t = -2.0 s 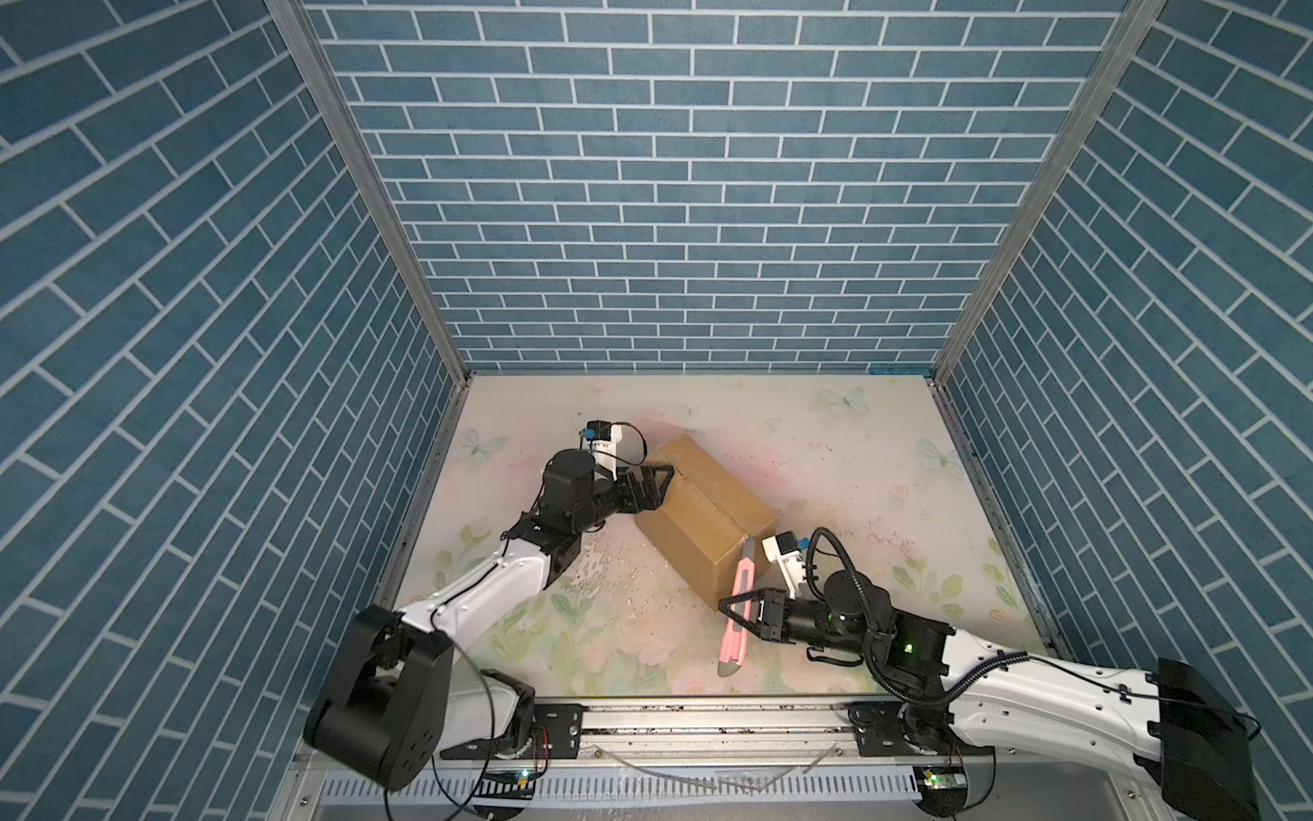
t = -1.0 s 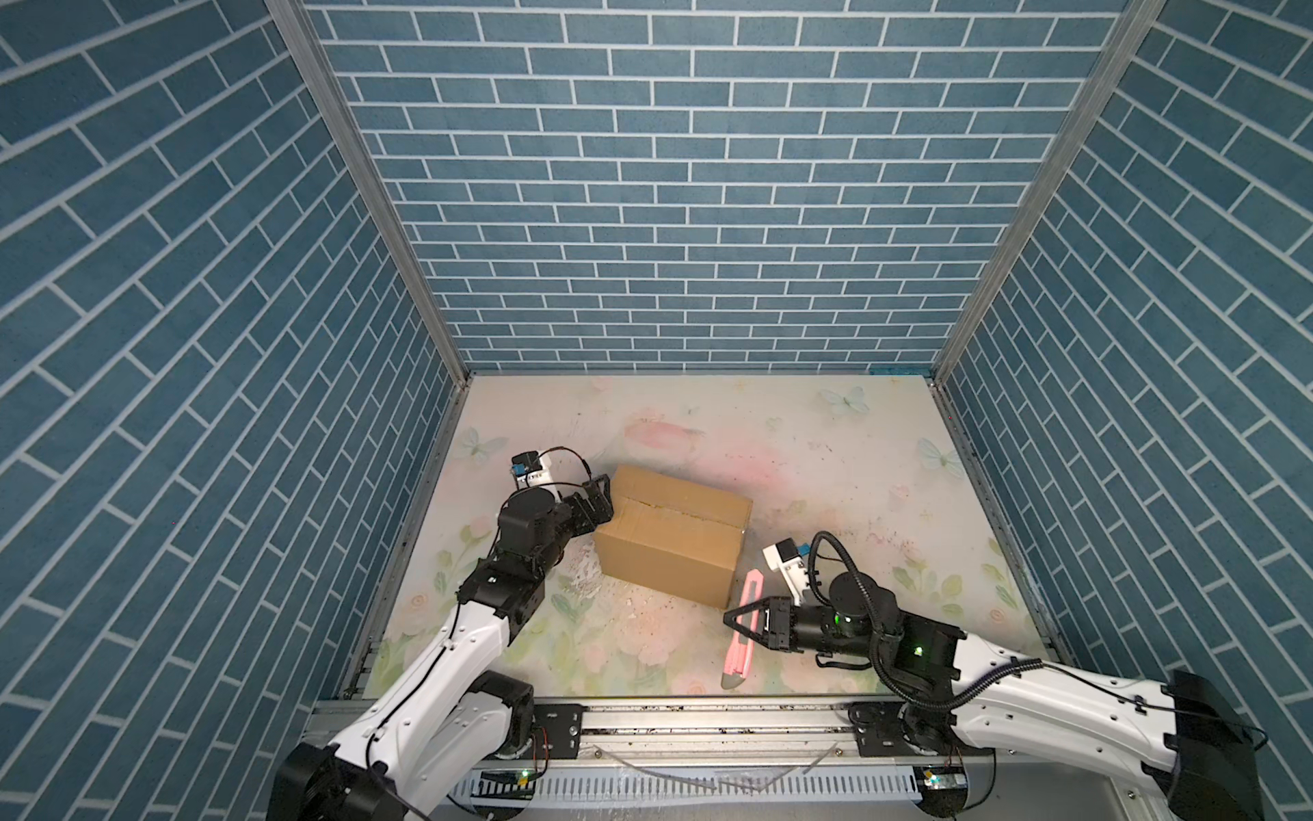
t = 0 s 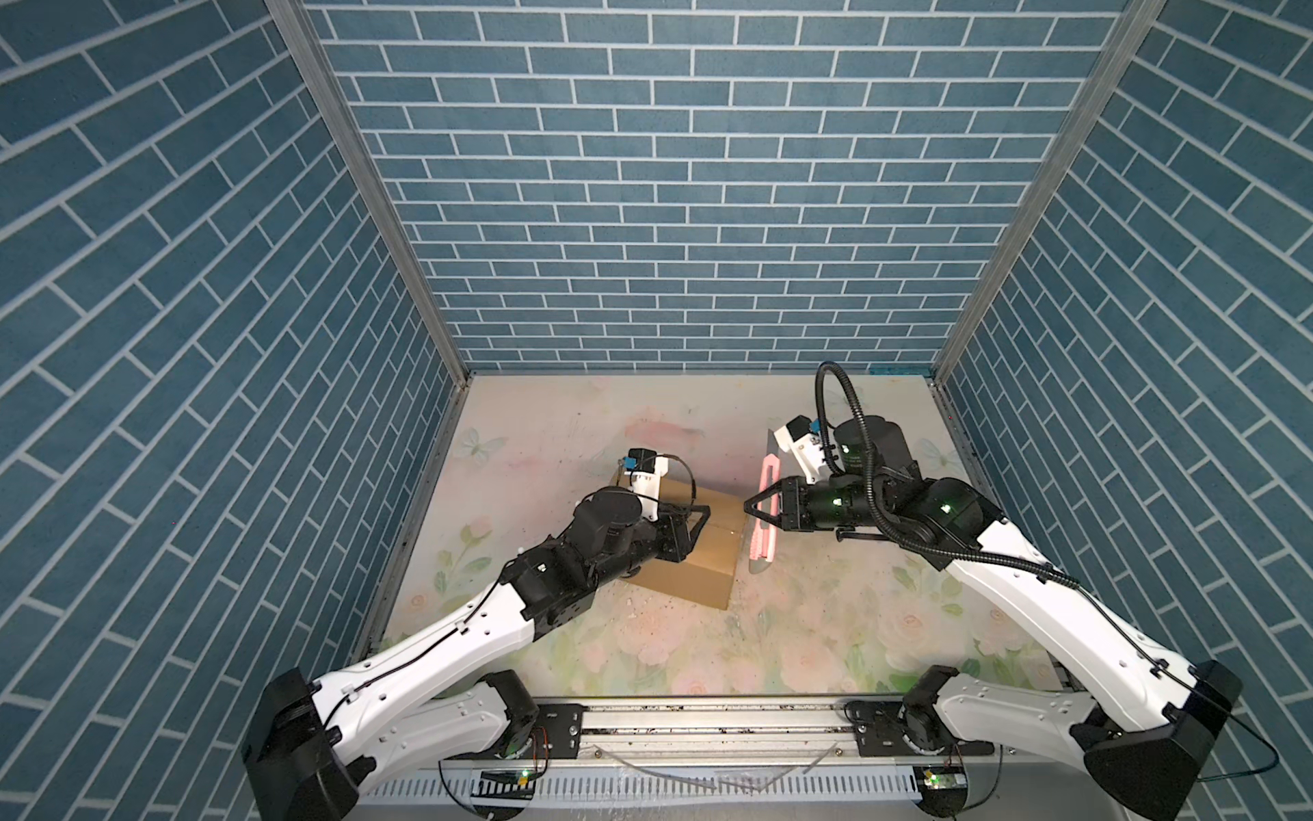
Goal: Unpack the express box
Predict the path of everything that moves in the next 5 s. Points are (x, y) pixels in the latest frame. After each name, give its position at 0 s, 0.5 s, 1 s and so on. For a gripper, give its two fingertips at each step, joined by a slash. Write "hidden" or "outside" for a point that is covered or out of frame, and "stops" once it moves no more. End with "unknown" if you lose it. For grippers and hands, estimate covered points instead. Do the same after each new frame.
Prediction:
pink utility knife: (765, 505) (747, 480) (741, 472) (742, 466) (738, 464) (737, 466) (735, 462) (732, 459) (735, 456) (769, 489) (786, 521)
robot's left gripper: (692, 510)/(710, 512) (723, 505)/(734, 506) (726, 508)/(737, 509) (735, 511)/(746, 512) (732, 508)/(743, 508) (733, 503)/(743, 503) (736, 501)/(747, 500) (741, 499)/(751, 499) (744, 496)/(755, 496) (683, 496)/(721, 496) (591, 523)/(642, 508)
robot's right gripper: (748, 506)/(752, 506) (729, 482)/(734, 483) (724, 475)/(729, 476) (725, 469)/(730, 470) (720, 469)/(725, 470) (718, 469)/(724, 469) (716, 464)/(722, 465) (713, 459)/(719, 460) (715, 451)/(720, 452) (754, 482)/(758, 482) (783, 517)/(789, 518)

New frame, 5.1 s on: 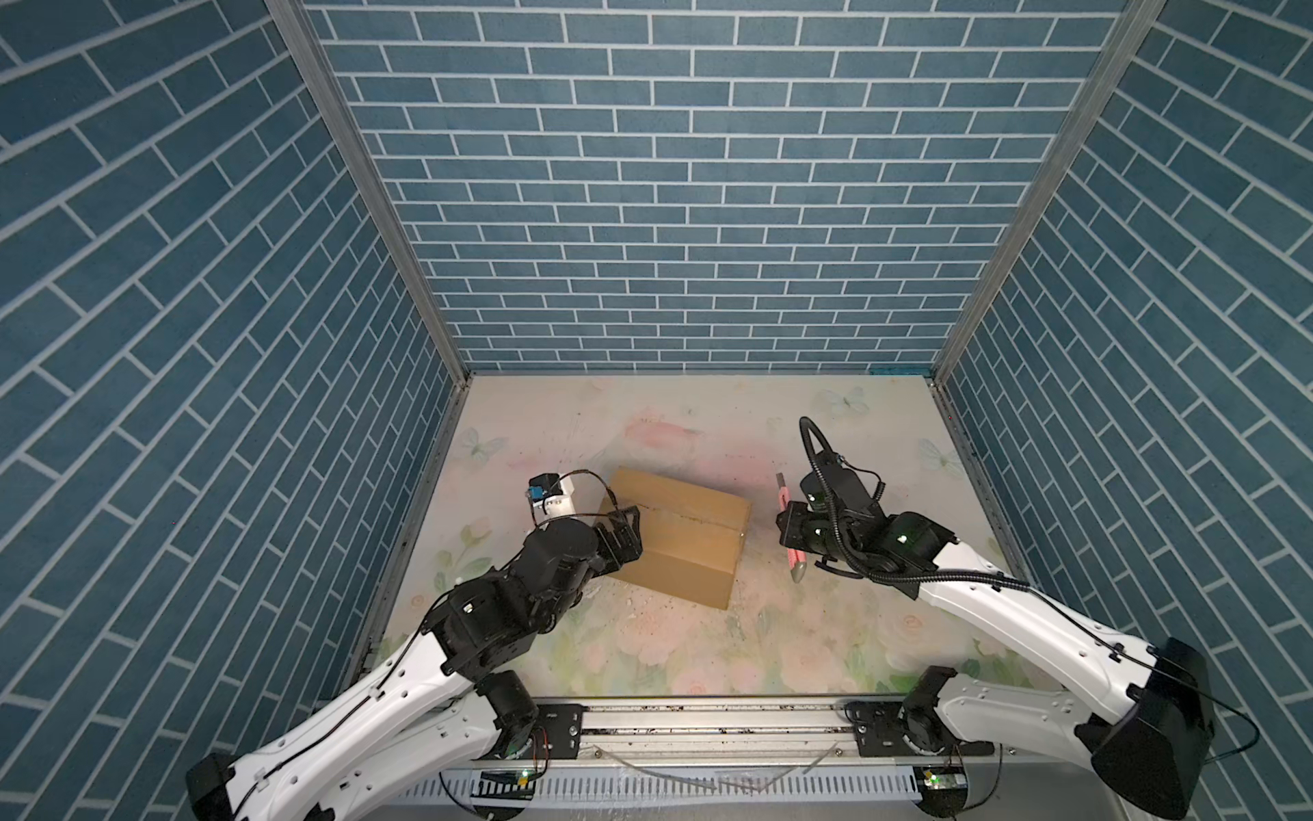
brown cardboard box: (673, 536) (659, 539) (644, 543) stops
pink utility knife: (790, 527) (758, 526) (736, 527) (753, 556) (780, 609) (757, 599) (748, 597) stops
robot's left gripper: (587, 528)/(638, 512) (585, 540)/(633, 521) (569, 525)/(615, 499) (559, 519)/(606, 493) (550, 515)/(605, 500) (555, 518)/(608, 505) stops
robot's right gripper: (780, 518)/(787, 519) (757, 512)/(763, 514) (718, 523)/(725, 524) (769, 532)/(774, 534) (760, 598)/(764, 599) (735, 589)/(739, 590) (728, 592)/(732, 593) stops

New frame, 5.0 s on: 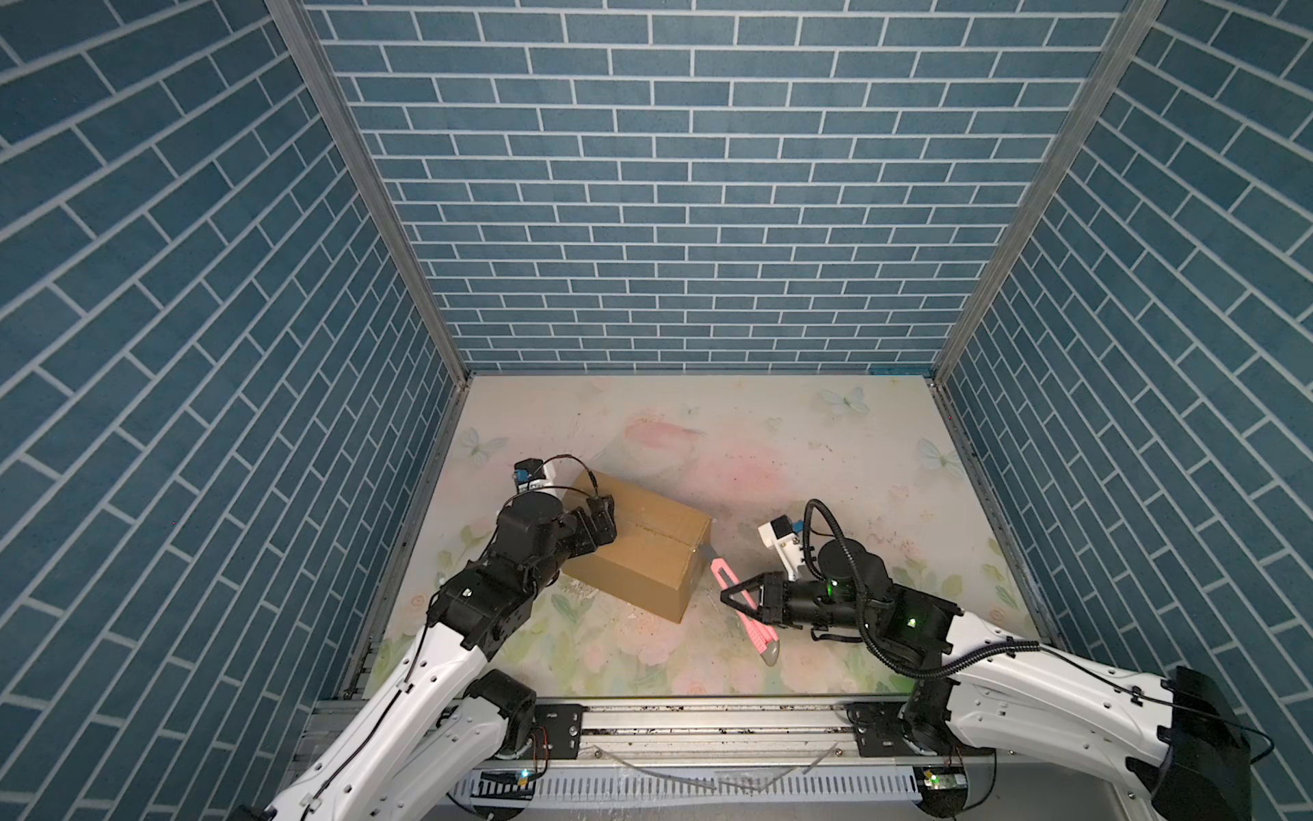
brown cardboard box: (636, 546) (633, 546) (629, 546) (627, 546) (626, 544) (626, 544) (628, 540) (641, 524) (651, 517) (659, 521) (665, 523)
pink utility knife: (743, 603) (735, 605) (730, 606) (728, 608) (728, 608) (728, 608) (724, 608) (720, 608) (724, 612) (738, 622) (766, 621)
robot's left gripper: (562, 514)/(612, 500) (562, 515)/(612, 500) (563, 515)/(612, 499) (557, 544)/(602, 524) (611, 557)/(659, 543) (610, 580)/(657, 559) (626, 576)/(665, 552) (639, 570)/(676, 546) (642, 567)/(679, 543) (640, 560)/(679, 538) (605, 547)/(645, 524)
robot's right gripper: (722, 597)/(725, 599) (718, 599)/(721, 601) (709, 602)/(712, 603) (708, 603)/(711, 604) (707, 603)/(710, 605) (706, 604)/(709, 605) (704, 605)/(707, 606) (699, 604)/(702, 605) (695, 606)/(698, 607) (697, 616)/(700, 617) (741, 636)/(744, 636)

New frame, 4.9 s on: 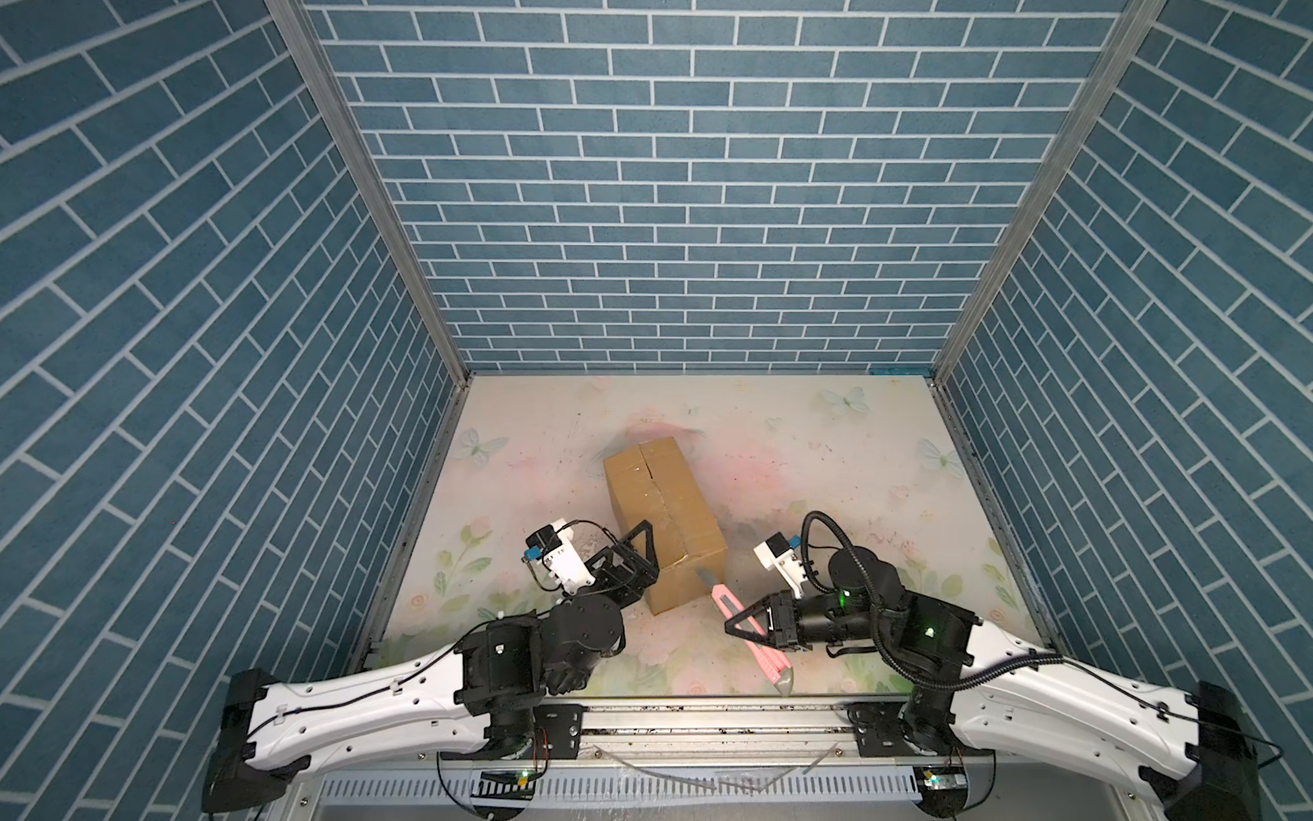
brown cardboard box: (665, 523) (665, 523) (665, 523) (665, 523) (676, 531) (696, 543) (719, 561) stops
pink utility knife: (749, 630) (812, 595) (794, 517) (755, 494) (748, 505) (753, 528) (775, 549) (789, 538) (790, 511) (780, 501) (770, 501)
robot's left gripper: (613, 549)/(650, 526) (581, 532)/(621, 503) (581, 506)/(608, 480) (571, 506)/(592, 482) (590, 499)/(610, 477) (622, 512)/(643, 491) (645, 542)/(669, 524) (617, 540)/(646, 521) (641, 505)/(675, 497) (661, 494)/(701, 490) (672, 488)/(705, 482)
robot's right gripper: (726, 628)/(728, 629) (789, 586)/(794, 586) (781, 513)/(788, 512) (746, 487)/(752, 485) (712, 499)/(718, 498) (726, 517)/(732, 516) (755, 544)/(762, 543) (777, 539)/(784, 538) (779, 501)/(786, 500) (767, 487)/(775, 485) (747, 490)/(755, 487)

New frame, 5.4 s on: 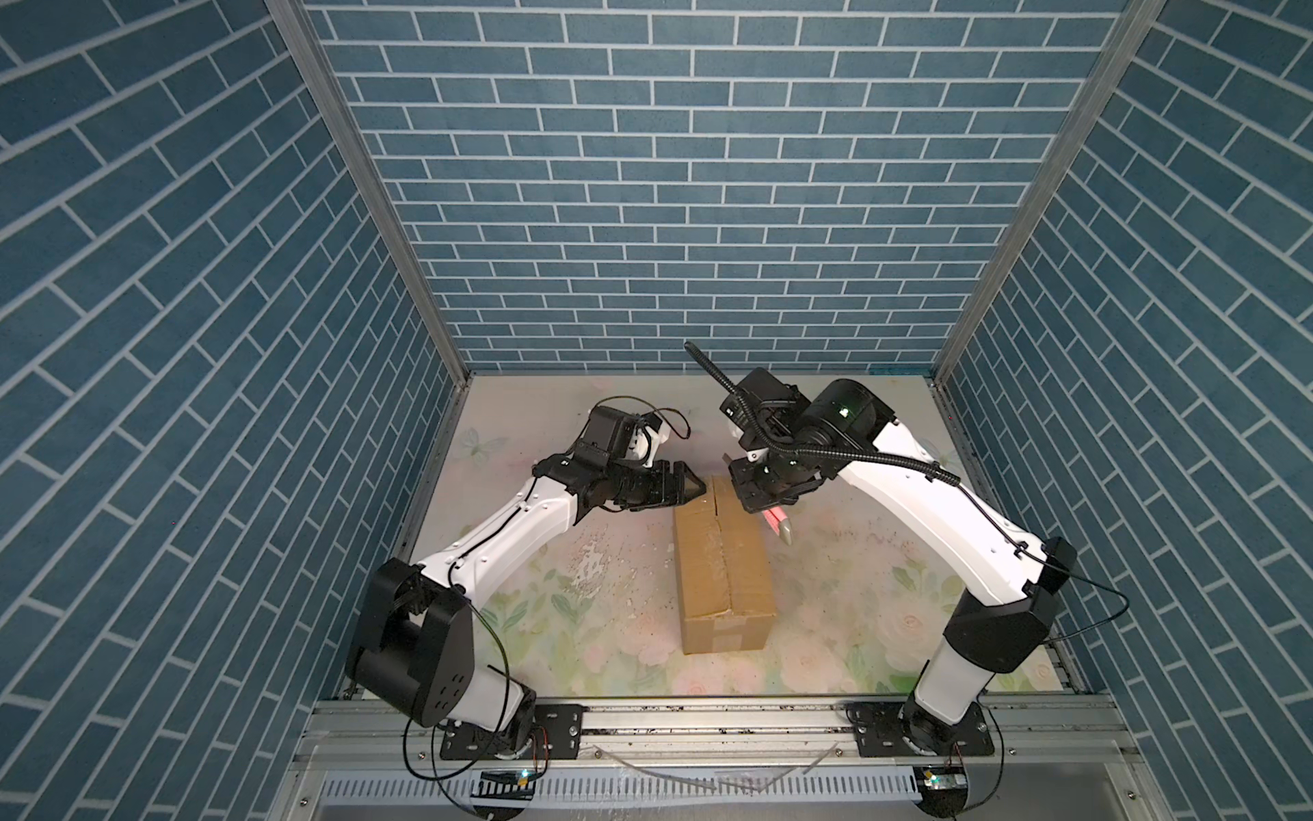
pink utility knife: (761, 501) (749, 509) (742, 516) (742, 516) (739, 514) (736, 511) (734, 509) (733, 506) (733, 509) (734, 517) (736, 524)
robot's right gripper: (746, 498)/(753, 496) (736, 510)/(743, 508) (729, 520)/(737, 519) (731, 521)/(739, 520) (730, 520)/(737, 519) (727, 515)/(735, 514) (724, 506)/(731, 505) (723, 507)/(730, 506) (721, 514)/(728, 513) (718, 521)/(725, 520) (725, 534)/(733, 532)

